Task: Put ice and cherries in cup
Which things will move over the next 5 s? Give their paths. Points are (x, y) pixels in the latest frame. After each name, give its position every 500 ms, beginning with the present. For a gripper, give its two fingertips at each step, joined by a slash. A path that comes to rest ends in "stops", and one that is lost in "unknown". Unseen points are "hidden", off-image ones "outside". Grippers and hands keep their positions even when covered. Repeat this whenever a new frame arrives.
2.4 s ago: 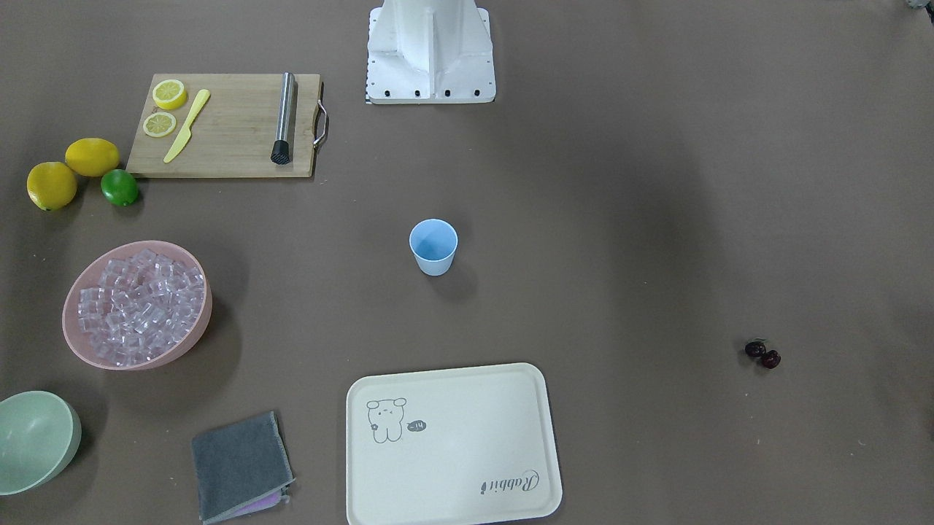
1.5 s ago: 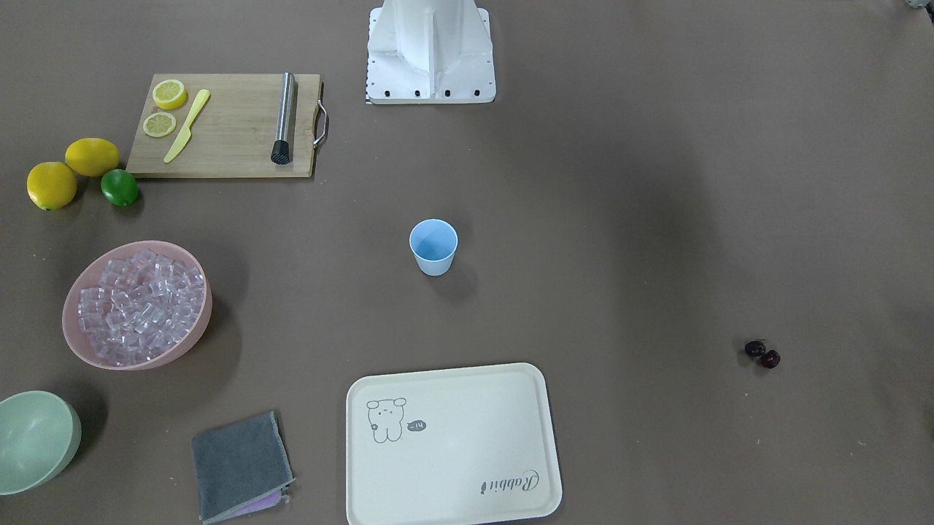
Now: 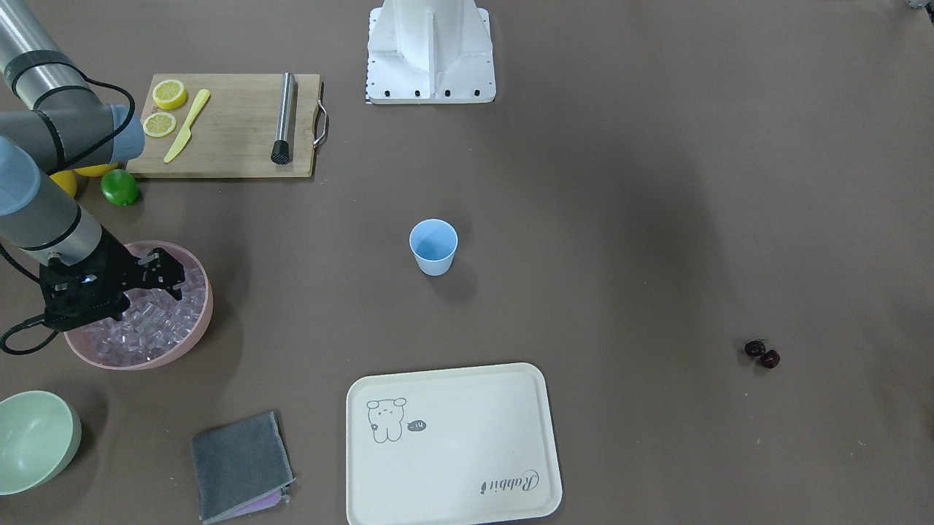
clear ice cube: (149, 314) (151, 313) (149, 311) (139, 306) (221, 289) (332, 267) (368, 257) (404, 247) (427, 242) (432, 247) (433, 250)
robot's left gripper: outside outside outside outside outside outside outside outside/(924, 313) stops
robot's right gripper: (179, 298)/(124, 317) (180, 304)/(129, 321) (170, 311)/(147, 319) (160, 309)/(141, 317) (186, 302)/(165, 309) (373, 258)/(353, 263) (449, 220)/(430, 225) (441, 239)/(422, 243) (441, 245)/(422, 249) (450, 238)/(431, 242) (456, 238)/(411, 247)

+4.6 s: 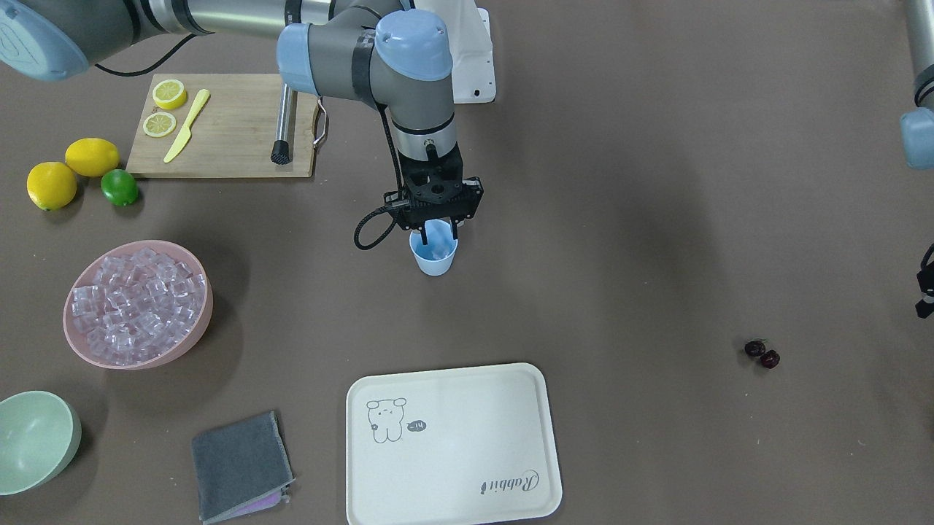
clear ice cube: (152, 293) (152, 293) (152, 293) (152, 293) (152, 293) (151, 292) (150, 291) (175, 287) (205, 284) (235, 281) (287, 268)
robot's left gripper: outside/(922, 313) outside/(921, 313) outside/(919, 313) outside/(903, 314) outside/(901, 314) outside/(901, 314) outside/(900, 315) outside/(900, 314) outside/(900, 314) outside/(899, 315) outside/(891, 317)
robot's right gripper: (451, 237)/(429, 242) (447, 243)/(398, 253) (290, 262)/(234, 279) (198, 293)/(141, 312) (168, 287)/(113, 307) (180, 275)/(126, 296) (177, 271)/(127, 292) (174, 277)/(144, 290) (173, 275)/(143, 288) (223, 270)/(192, 283) (385, 235)/(355, 244)

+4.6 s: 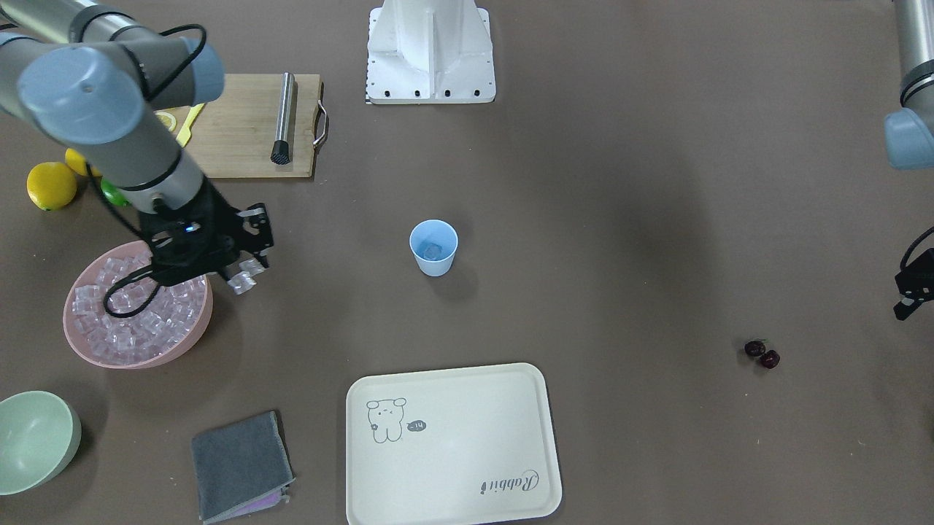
clear ice cube: (242, 280) (301, 264) (361, 249) (420, 233) (425, 232) (434, 245) stops
robot's left gripper: outside/(899, 315) outside/(883, 318) (928, 345)/(858, 325) (926, 345)/(857, 324) (927, 344)/(858, 324) (923, 349)/(854, 329) (873, 359)/(810, 339) (820, 354)/(765, 336) (801, 353)/(747, 334) (788, 354)/(739, 337) (773, 353)/(751, 346)
robot's right gripper: (262, 265)/(230, 278) (414, 224)/(384, 232) (447, 212)/(418, 219) (442, 222)/(414, 228) (441, 225)/(412, 231) (450, 221)/(399, 232) (356, 238)/(291, 252) (104, 247)/(26, 273) outside outside outside

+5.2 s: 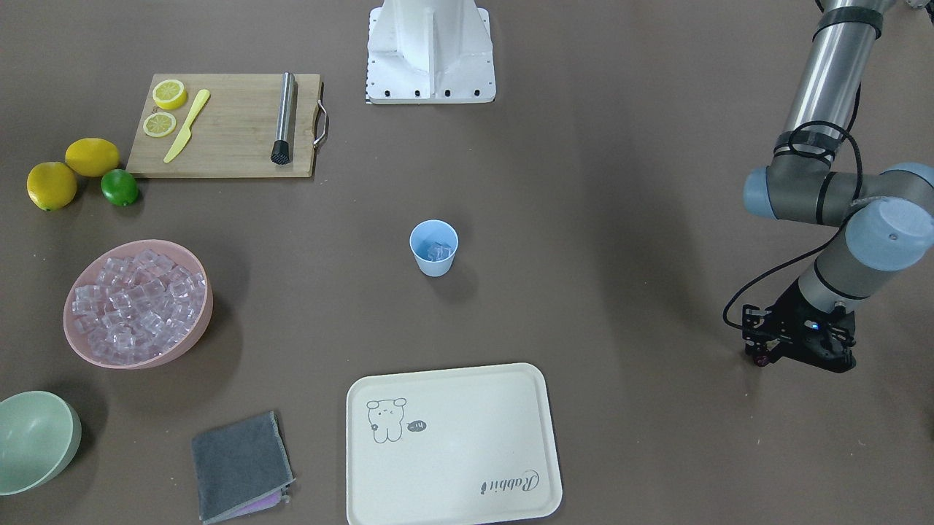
pair of dark red cherries: (759, 354) (663, 320) (567, 286) (485, 257) (459, 251) (433, 244) (425, 245) (427, 249) stops
robot's left gripper: (773, 354)/(754, 347) (759, 347)/(742, 341) (630, 293)/(612, 288) (489, 249)/(474, 246) (447, 242)/(432, 238) (446, 238)/(424, 232) (465, 239)/(417, 227) (568, 275)/(513, 267) (853, 324)/(788, 314) outside outside

